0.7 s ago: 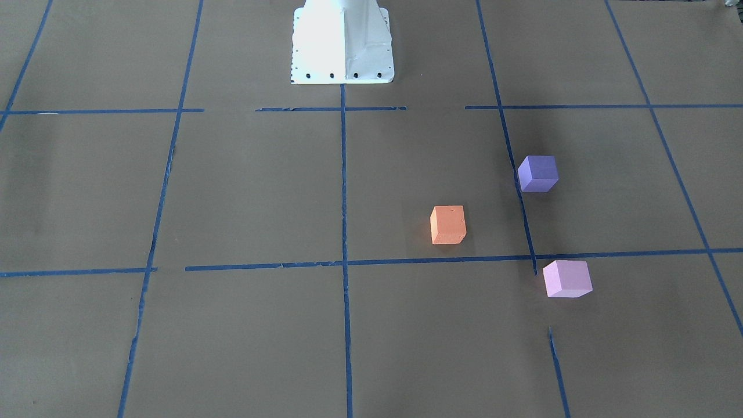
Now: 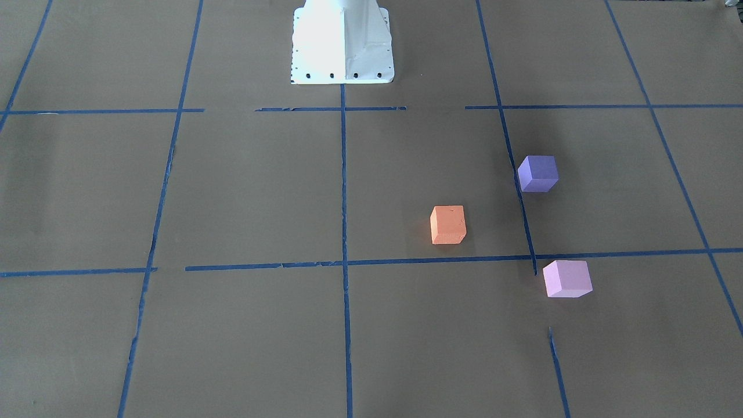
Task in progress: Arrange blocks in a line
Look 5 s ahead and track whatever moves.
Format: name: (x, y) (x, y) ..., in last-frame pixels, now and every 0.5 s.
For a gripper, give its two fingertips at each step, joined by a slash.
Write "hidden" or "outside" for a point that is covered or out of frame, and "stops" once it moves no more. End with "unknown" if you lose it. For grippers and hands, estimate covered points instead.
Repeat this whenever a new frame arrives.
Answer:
orange block: (448, 224) (448, 224) (448, 224) (448, 224) (448, 224) (448, 224) (461, 224) (508, 222) (554, 221) (550, 217) (548, 217)
robot's left gripper: outside outside/(695, 193) (621, 228)/(577, 211) (508, 225)/(467, 219) (474, 228)/(433, 228) (466, 227)/(427, 228) (463, 229)/(436, 231) (532, 233)/(508, 233) (561, 222)/(539, 221) (560, 218)/(534, 217) (597, 214)/(557, 215)

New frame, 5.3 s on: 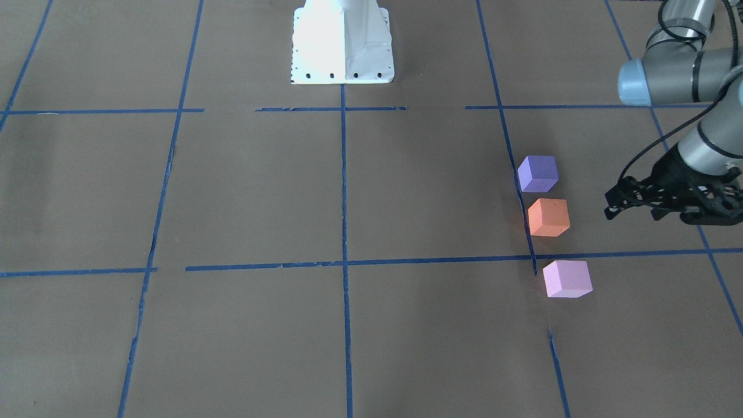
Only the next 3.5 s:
robot's left gripper: (652, 218)/(609, 216) outside/(741, 188) outside outside stops

